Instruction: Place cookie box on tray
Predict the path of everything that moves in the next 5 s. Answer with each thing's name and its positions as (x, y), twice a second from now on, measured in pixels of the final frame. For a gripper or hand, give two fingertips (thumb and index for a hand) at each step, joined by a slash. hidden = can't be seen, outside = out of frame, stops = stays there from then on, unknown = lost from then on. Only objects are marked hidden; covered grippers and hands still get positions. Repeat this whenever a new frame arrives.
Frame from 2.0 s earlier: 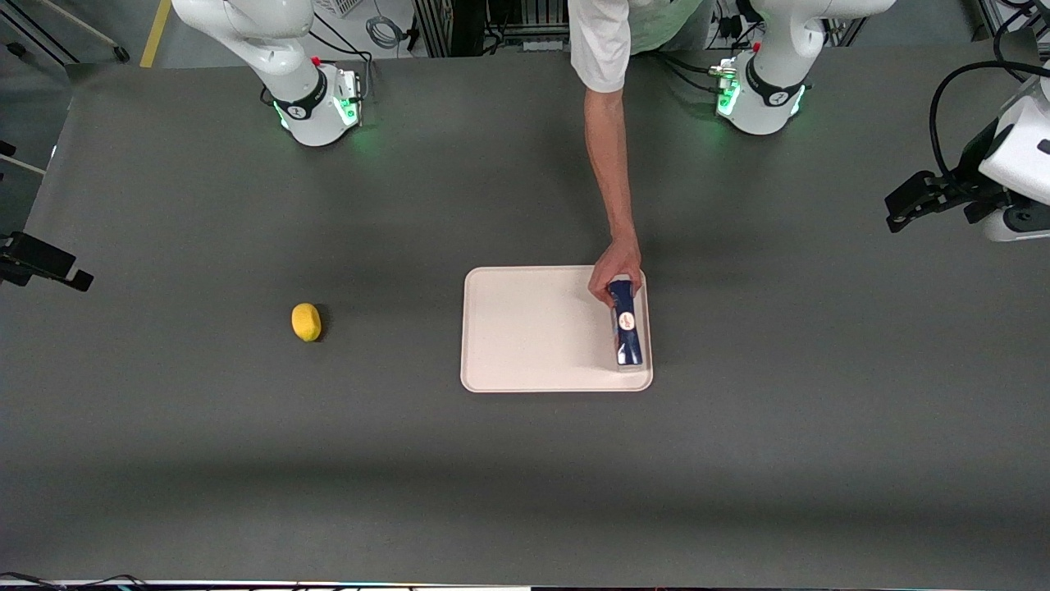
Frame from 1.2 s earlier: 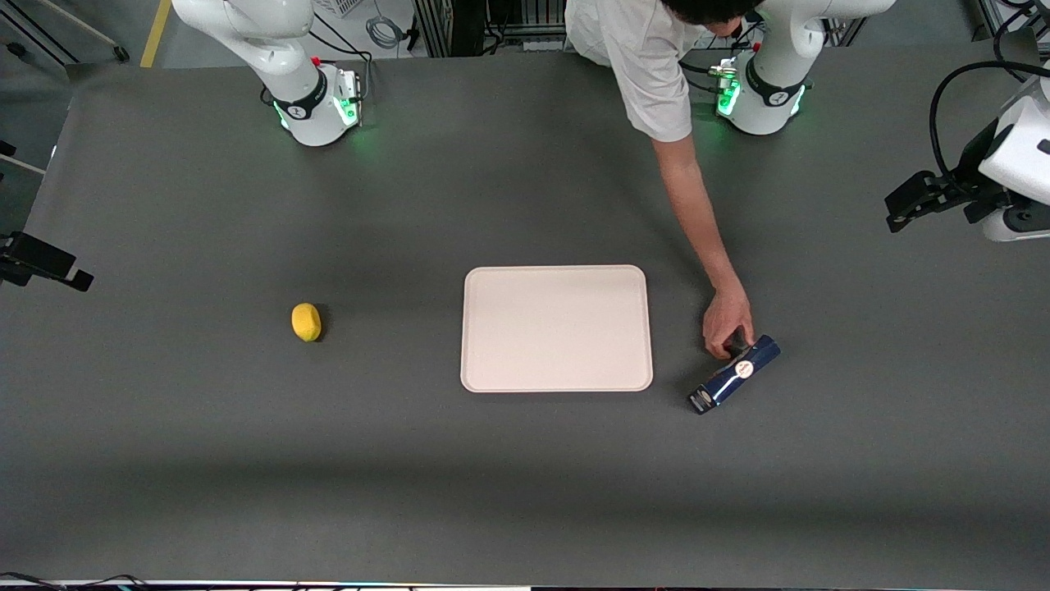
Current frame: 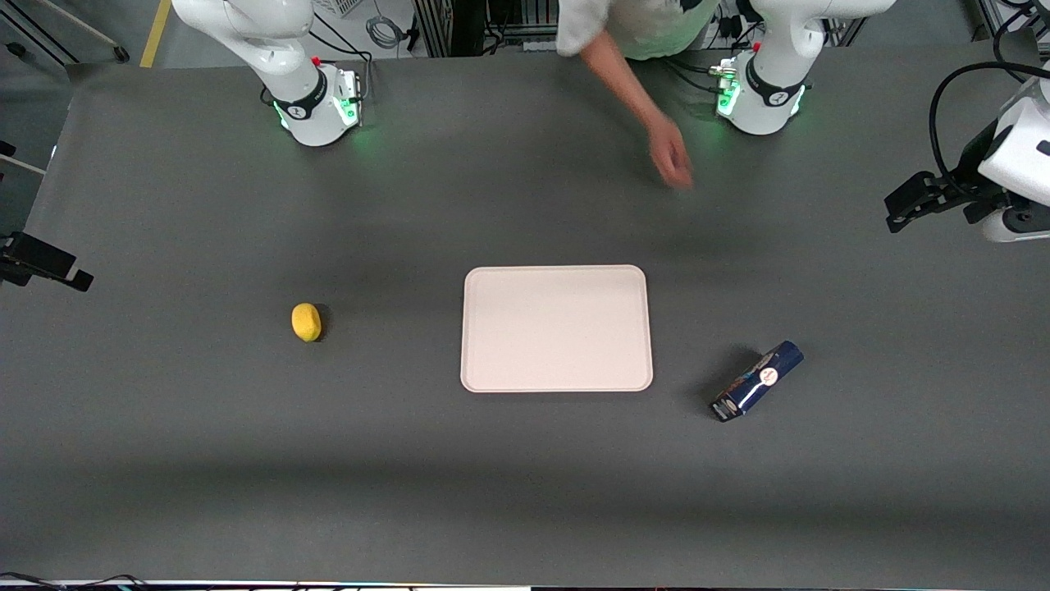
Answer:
right gripper: (892, 227)/(970, 218) (892, 227)/(970, 218) (892, 227)/(970, 218) (892, 227)/(970, 218) (892, 227)/(970, 218) (892, 227)/(970, 218) (888, 225)/(965, 223) (874, 220)/(951, 240) (842, 232)/(906, 269) (791, 293)/(841, 331) (758, 336)/(799, 369)
human hand: (687, 171)/(684, 189) (563, 30)/(555, 43) outside outside outside outside outside outside outside outside outside

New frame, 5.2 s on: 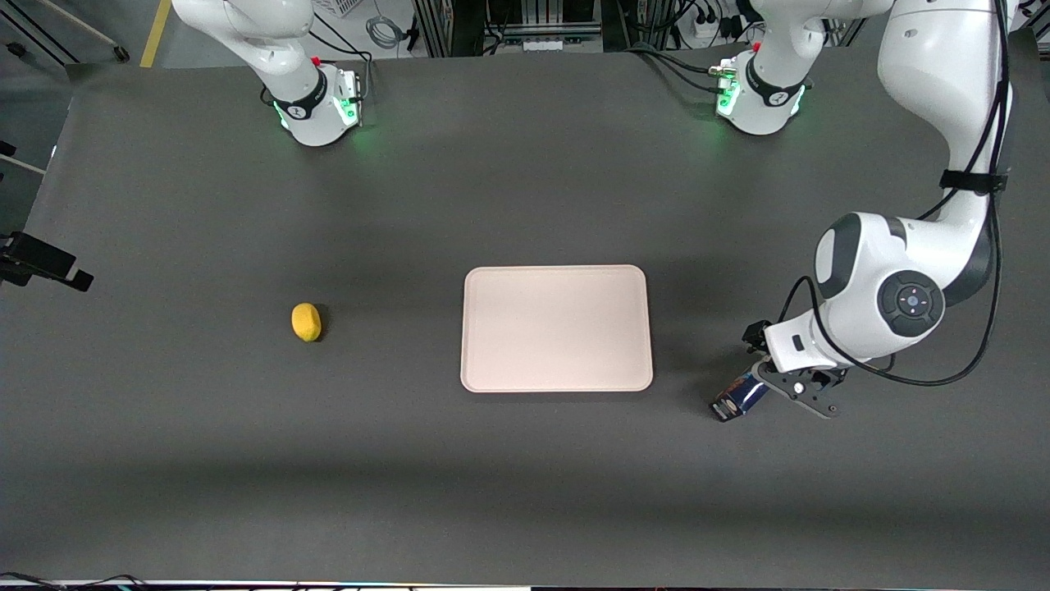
dark blue cookie box: (756, 381) (756, 381) (756, 381) (757, 381) (770, 381) (810, 360) (823, 316) (698, 284) (626, 296) (616, 323) (618, 329)
right gripper: (748, 350)/(786, 381) (738, 359)/(773, 391) (734, 366)/(764, 394) (744, 373)/(762, 389) (757, 372)/(775, 389) (797, 351)/(820, 368) (810, 308)/(838, 323) (687, 282)/(715, 286) (616, 297)/(639, 296) (607, 324)/(628, 323) (602, 330)/(636, 328)

